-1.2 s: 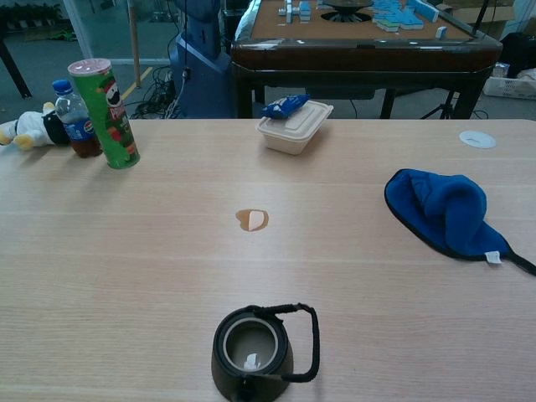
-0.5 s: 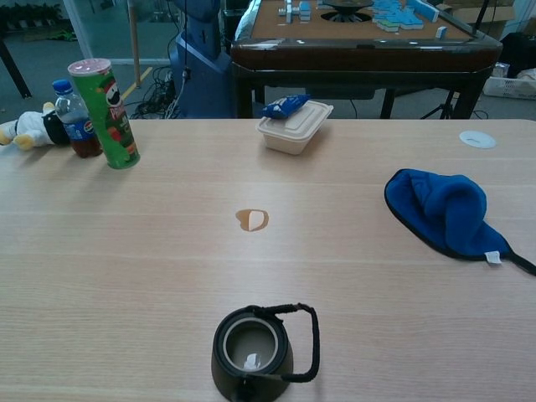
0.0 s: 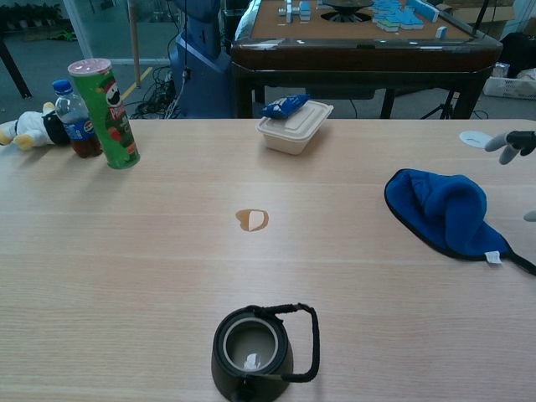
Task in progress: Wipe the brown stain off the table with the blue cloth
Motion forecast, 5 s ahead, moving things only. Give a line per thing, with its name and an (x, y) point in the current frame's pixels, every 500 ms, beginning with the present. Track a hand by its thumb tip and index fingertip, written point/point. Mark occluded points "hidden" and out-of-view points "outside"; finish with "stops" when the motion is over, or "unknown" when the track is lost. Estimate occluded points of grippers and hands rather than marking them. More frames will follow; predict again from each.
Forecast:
blue cloth: (443, 215) (443, 216) (433, 205) (383, 158) (312, 164) (252, 189) (245, 213) (265, 202) (261, 206) (268, 206) (280, 201)
five-fingered robot hand: (524, 218)/(486, 149) (487, 220)/(448, 168) (450, 200)/(424, 170) (395, 146)/(384, 122) (321, 151)/(309, 126) (258, 176)/(243, 153) (251, 204)/(234, 183) (277, 191)/(262, 170) (266, 202)/(251, 181) (276, 200)/(260, 179) (294, 191)/(278, 170)

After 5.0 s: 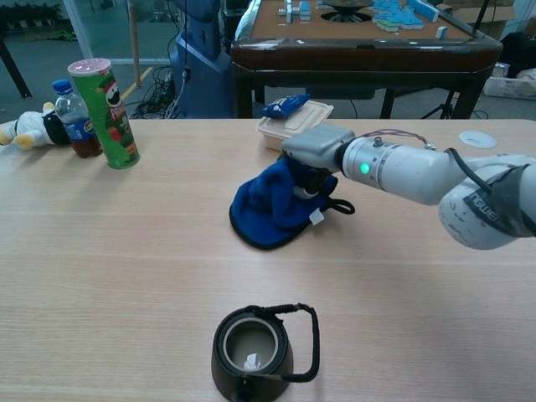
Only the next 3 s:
blue cloth: (280, 201) (276, 201) (245, 213) (335, 166) (393, 194) (405, 223) (405, 223)
five-fingered robot hand: (294, 191)/(278, 170) (280, 196)/(265, 176) (248, 211)/(231, 184) (349, 152)/(331, 124) (410, 171)/(386, 131) (455, 178)/(421, 109) (502, 160)/(472, 82)

